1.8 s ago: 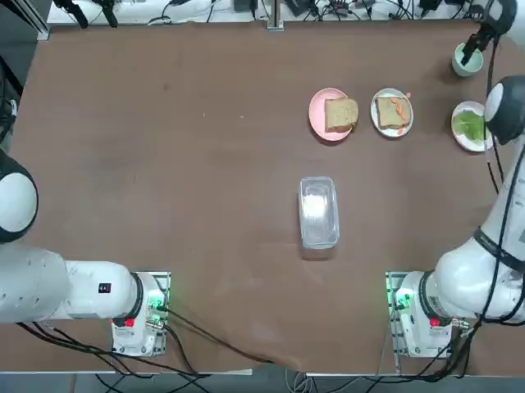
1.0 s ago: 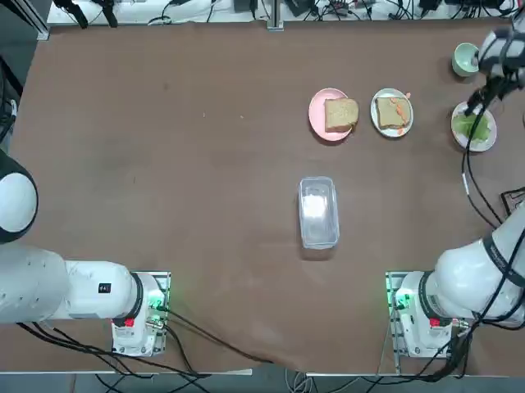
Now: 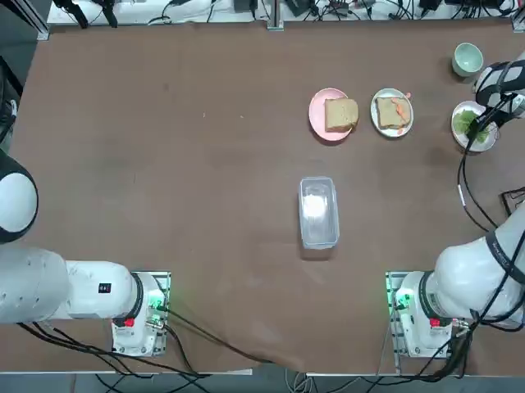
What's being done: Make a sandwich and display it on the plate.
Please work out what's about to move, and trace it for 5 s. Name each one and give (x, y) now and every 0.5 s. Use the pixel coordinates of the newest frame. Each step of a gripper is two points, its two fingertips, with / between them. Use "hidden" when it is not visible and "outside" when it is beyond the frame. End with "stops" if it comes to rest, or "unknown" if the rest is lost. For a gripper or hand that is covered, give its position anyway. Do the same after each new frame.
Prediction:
green lettuce leaf: (471, 126) (471, 125) (483, 109) (475, 99) (444, 94) (414, 89) (409, 96) (403, 103) (399, 108) stops
right gripper: (468, 134)/(475, 138) (474, 131)/(477, 133) (486, 114)/(489, 116) (477, 103)/(480, 105) (447, 99)/(449, 100) (417, 94)/(419, 95) (412, 99)/(415, 100) (407, 105)/(410, 105) (403, 108)/(409, 109) (396, 108)/(411, 108) (391, 101)/(414, 100)

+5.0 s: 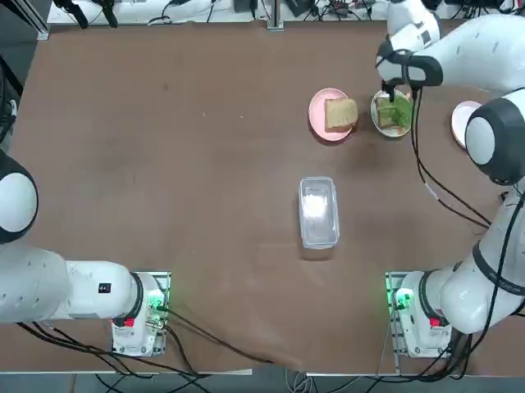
right gripper: (391, 101)/(414, 100) (392, 72)/(416, 71) (373, 69)/(394, 77) (361, 74)/(379, 87) (357, 83)/(375, 97) (355, 91)/(372, 104) (353, 98)/(370, 111) (350, 104)/(365, 115) (349, 107)/(364, 117) (347, 109)/(362, 119) (347, 112)/(358, 118)

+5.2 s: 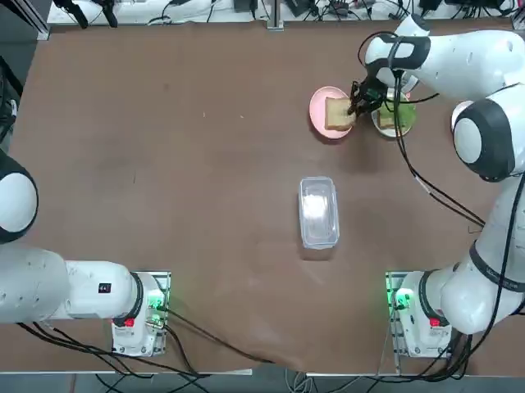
plain bread slice: (340, 113) (341, 110) (343, 99) (355, 91) (377, 89) (399, 87) (399, 92) (399, 97) (399, 102) (398, 106) (397, 107)
right gripper: (349, 113)/(355, 117) (349, 107)/(355, 111) (349, 95)/(356, 99) (362, 85)/(368, 89) (385, 82)/(391, 86) (409, 79)/(413, 83) (409, 84)/(414, 88) (409, 90)/(414, 94) (409, 96)/(414, 99) (410, 97)/(415, 104) (413, 93)/(421, 103)

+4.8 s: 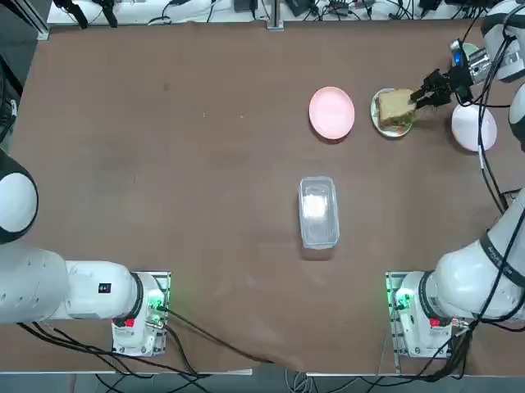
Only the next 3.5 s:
right gripper: (410, 97)/(416, 106) (417, 89)/(426, 99) (426, 77)/(438, 87) (442, 51)/(455, 60) (450, 30)/(466, 40) outside outside outside

